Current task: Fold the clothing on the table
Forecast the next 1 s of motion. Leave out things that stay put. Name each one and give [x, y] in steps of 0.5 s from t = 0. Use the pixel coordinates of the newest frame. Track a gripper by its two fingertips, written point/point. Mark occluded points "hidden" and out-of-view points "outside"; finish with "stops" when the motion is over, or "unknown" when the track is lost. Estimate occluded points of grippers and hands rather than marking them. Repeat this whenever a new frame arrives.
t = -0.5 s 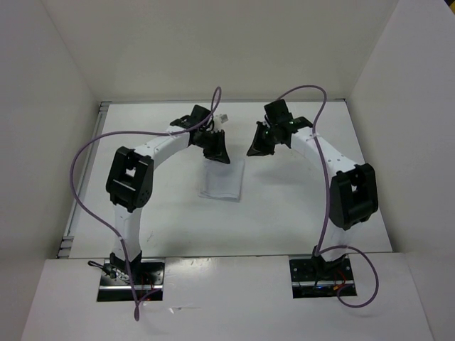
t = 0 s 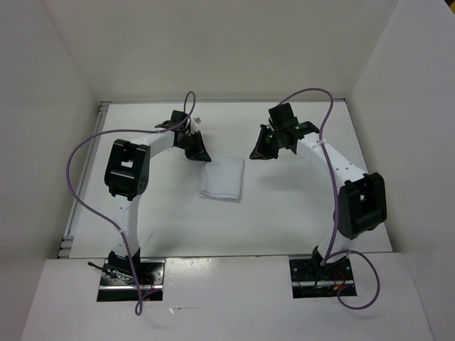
robot's left gripper: [210, 161]/[210, 161] [192, 147]/[199, 144] [182, 195]/[191, 190]
robot's right gripper: [251, 157]/[251, 157] [264, 158]/[270, 161] [274, 183]/[282, 188]

